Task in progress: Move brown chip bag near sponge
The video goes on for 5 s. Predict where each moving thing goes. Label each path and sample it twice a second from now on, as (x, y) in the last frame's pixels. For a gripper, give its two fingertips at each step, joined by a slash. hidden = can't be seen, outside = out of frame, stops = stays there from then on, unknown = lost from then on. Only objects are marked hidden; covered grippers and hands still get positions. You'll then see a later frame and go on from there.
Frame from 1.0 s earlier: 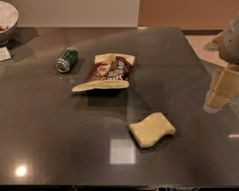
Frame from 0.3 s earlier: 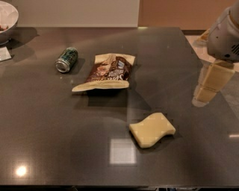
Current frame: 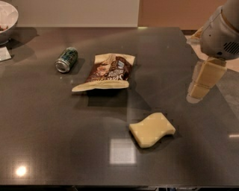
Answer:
brown chip bag: (109, 73) (109, 73) (109, 73) (109, 73) (109, 73) (109, 72) (111, 71) (118, 72) (132, 74) (139, 78) (146, 82)
robot gripper: (192, 100)/(189, 41) (154, 94)/(154, 42) (134, 95)/(134, 46) (122, 99)/(121, 51) (117, 103)/(114, 56) (112, 90)/(111, 72) (117, 81)/(118, 73) (129, 76)/(129, 69) (146, 74)/(146, 67) (156, 78)/(156, 71) (166, 82)/(166, 75)

